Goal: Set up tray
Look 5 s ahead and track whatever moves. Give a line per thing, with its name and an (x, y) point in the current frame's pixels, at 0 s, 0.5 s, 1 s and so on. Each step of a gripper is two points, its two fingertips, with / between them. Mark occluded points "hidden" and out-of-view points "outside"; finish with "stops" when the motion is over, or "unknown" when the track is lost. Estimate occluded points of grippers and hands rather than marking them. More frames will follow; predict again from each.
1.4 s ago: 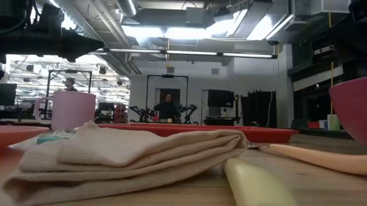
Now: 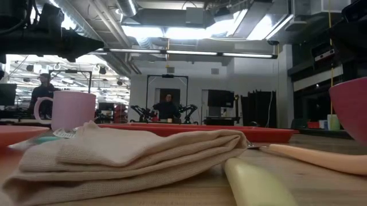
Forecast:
robot's left gripper: (103, 46)/(103, 46) (103, 46)/(103, 46) (103, 46)/(103, 46) (103, 46)/(103, 46) (103, 46)/(103, 46) (102, 44)/(102, 44) (105, 43)/(105, 43) (113, 44)/(113, 44) (104, 39)/(104, 39) (91, 47)/(91, 47) (72, 47)/(72, 47)
robot's right gripper: (333, 23)/(330, 25) (333, 23)/(330, 25) (333, 23)/(330, 25) (309, 32)/(307, 33) (301, 35)/(300, 36) (296, 36)/(294, 37) (288, 27)/(287, 27) (258, 10)/(258, 11) (239, 18)/(239, 18) (237, 26)/(236, 26) (236, 29)/(236, 29)

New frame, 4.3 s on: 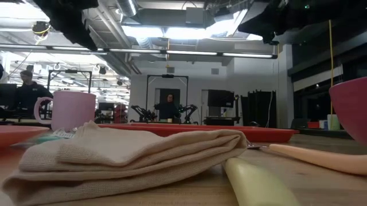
robot's left gripper: (95, 51)/(95, 51) (84, 41)/(84, 41) (65, 51)/(65, 51) (68, 52)/(67, 51) (70, 53)/(69, 50) (71, 65)/(70, 64) (80, 77)/(79, 77) (81, 78)/(80, 77) (67, 97)/(66, 97) (72, 98)/(70, 98) (74, 98)/(72, 98)

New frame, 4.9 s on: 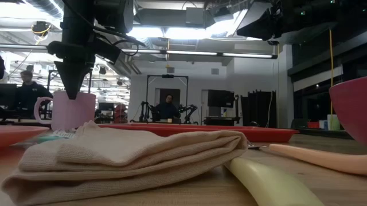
pink mug: (71, 111) (71, 111) (69, 109) (75, 93) (94, 83) (117, 82) (138, 83) (150, 92) (151, 93) (151, 95) (151, 97)
robot's left gripper: (74, 98)/(72, 98) (73, 98)/(72, 98) (68, 98)/(68, 98) (71, 77)/(71, 77) (89, 57)/(89, 57) (104, 65)/(104, 65) (139, 66)/(139, 66) (146, 80)/(146, 80) (146, 85)/(146, 85) (148, 85)/(148, 85) (148, 88)/(148, 88)
robot's right gripper: (236, 29)/(236, 29) (236, 29)/(236, 29) (236, 29)/(236, 29) (236, 27)/(235, 28) (235, 26)/(235, 26) (235, 26)/(235, 27) (235, 26)/(235, 27) (235, 26)/(235, 27) (235, 26)/(235, 26) (235, 24)/(235, 24) (234, 20)/(234, 20)

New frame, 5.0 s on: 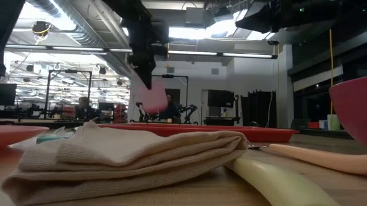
pink mug: (151, 97) (151, 103) (151, 111) (151, 114) stops
robot's left gripper: (148, 88)/(148, 88) (149, 93)/(149, 93) (150, 101)/(150, 101) (149, 106)/(149, 106) (147, 106)/(147, 106) (148, 106)/(147, 106) (151, 104)/(150, 104) (150, 97)/(148, 96) (143, 91)/(141, 91) (145, 75)/(144, 75) (142, 68)/(142, 68)
robot's right gripper: (234, 20)/(234, 20) (234, 19)/(234, 19) (234, 21)/(234, 22) (234, 21)/(234, 21) (234, 21)/(234, 21) (234, 21)/(234, 21) (235, 21)/(234, 22) (235, 22)/(234, 23) (235, 22)/(234, 23) (235, 26)/(235, 27) (236, 29)/(236, 29)

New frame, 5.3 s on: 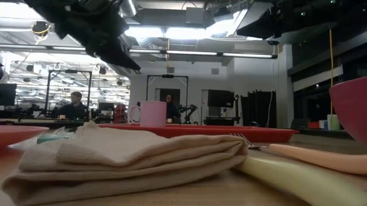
robot's left gripper: (139, 68)/(139, 68) (141, 65)/(141, 65) (143, 61)/(143, 61) (138, 64)/(138, 64) (102, 74)/(102, 74) (71, 86)/(71, 86) (72, 87)/(72, 87) (77, 91)/(73, 88) (66, 91)/(55, 81) (35, 106)/(25, 98) (26, 111)/(16, 103)
robot's right gripper: (236, 29)/(236, 29) (236, 26)/(236, 27) (236, 26)/(236, 26) (236, 28)/(236, 28) (228, 33)/(227, 33) stops

